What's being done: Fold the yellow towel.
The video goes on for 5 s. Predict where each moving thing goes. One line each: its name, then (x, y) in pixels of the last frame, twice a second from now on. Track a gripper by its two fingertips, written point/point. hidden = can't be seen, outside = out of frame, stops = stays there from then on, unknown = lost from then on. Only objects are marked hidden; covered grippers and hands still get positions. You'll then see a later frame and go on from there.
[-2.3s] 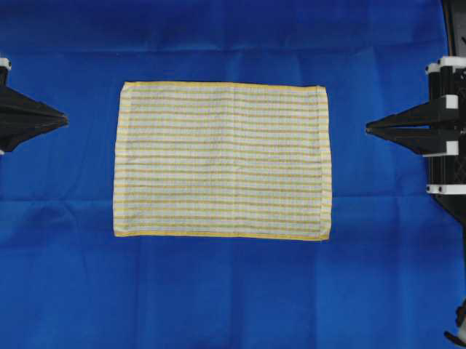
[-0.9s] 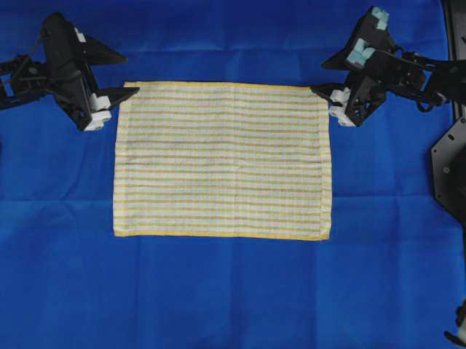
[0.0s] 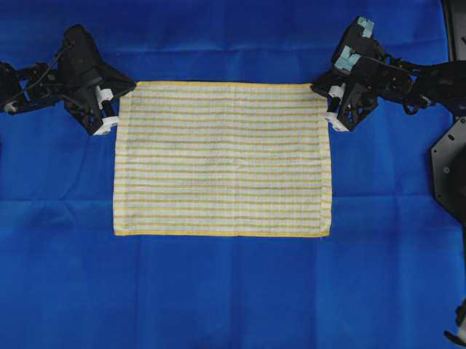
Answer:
yellow checked towel: (223, 159) (223, 154) (224, 155) (224, 172) (223, 187) (223, 192) stops
robot's left gripper: (130, 84)/(131, 88) (127, 78)/(128, 82) (128, 80)/(130, 84) (125, 122)/(126, 126) (123, 180)/(123, 184) (119, 198)/(118, 203) (126, 202)/(126, 207) (126, 184)/(122, 220) (127, 140)/(132, 173) (124, 146)/(129, 176) (122, 161)/(123, 165)
robot's right gripper: (316, 87)/(319, 82) (317, 76)/(321, 71) (320, 78)/(324, 73) (319, 119)/(322, 114) (328, 175)/(329, 168) (326, 197)/(326, 190) (325, 214)/(325, 207) (323, 230)/(323, 189) (321, 167)/(333, 133) (316, 169)/(328, 138) (319, 166)/(320, 160)

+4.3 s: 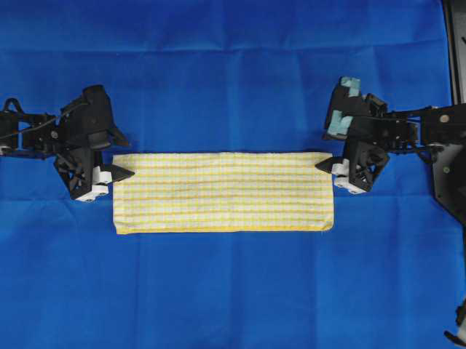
yellow checked towel: (223, 192) (222, 192) (222, 187) (222, 168) (222, 149) (235, 143) (258, 132) (285, 138) (290, 137) (269, 147) (237, 154)
robot's left gripper: (125, 143)/(130, 175) (122, 160)/(123, 166) (123, 159)/(124, 164) (124, 153)/(124, 158) (128, 158)/(128, 163) (165, 214)/(164, 220) (225, 246)/(224, 252) (295, 258)/(294, 264) (306, 253)/(305, 259) (266, 245)/(264, 251) (222, 253)/(221, 258)
robot's right gripper: (316, 169)/(329, 136) (320, 165)/(322, 158) (318, 162)/(320, 156) (332, 143)/(334, 136) (324, 132)/(326, 125) (302, 68)/(305, 62) (290, 28)/(294, 23) (286, 25)/(290, 19) (288, 23)/(292, 17) (255, 30)/(259, 24) (218, 40)/(221, 35)

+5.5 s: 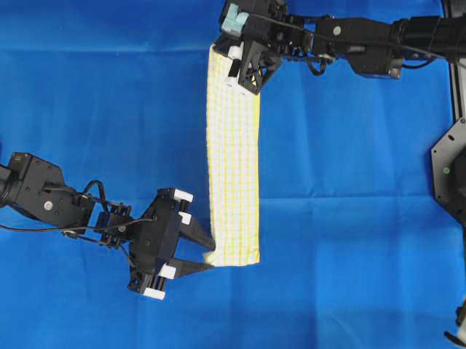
yellow checked towel: (233, 156) (225, 158) (220, 161) (220, 161) (220, 161) (220, 161) (220, 161) (220, 160) (220, 154) (221, 146) (220, 153)
robot's left gripper: (216, 247)/(211, 267) (204, 243)/(196, 269) (182, 187)/(178, 213) (157, 143)/(156, 170) (158, 115)/(160, 152) (174, 34)/(191, 72) (187, 35)/(202, 63) (194, 54)/(196, 58) (194, 50)/(196, 54) (193, 39)/(195, 43) (194, 52)/(196, 56)
robot's right gripper: (214, 47)/(217, 41) (210, 60)/(225, 31) (253, 69)/(267, 39) (284, 119)/(292, 86) (273, 113)/(285, 74) (253, 62)/(275, 31) (243, 63)/(267, 39) (250, 62)/(253, 59) (253, 58)/(256, 54) (255, 43)/(259, 40) (258, 55)/(261, 51)

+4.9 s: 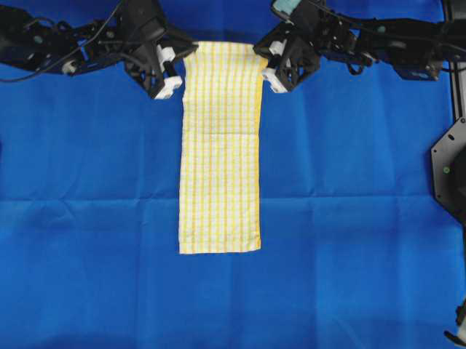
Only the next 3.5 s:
yellow checked towel: (221, 148) (220, 177) (220, 193) (220, 198) (220, 199) (220, 200) stops
robot's left gripper: (193, 44)/(196, 49) (187, 111)/(188, 116) (187, 193)/(187, 198) (187, 220)/(186, 226) (186, 226)/(185, 232) (189, 220)/(186, 243) (147, 201)/(141, 233) (92, 177)/(82, 211)
robot's right gripper: (257, 49)/(261, 45) (259, 113)/(262, 108) (259, 180)/(261, 174) (257, 206)/(257, 200) (255, 218)/(256, 211) (251, 231)/(253, 209) (281, 234)/(281, 194) (351, 202)/(347, 159)

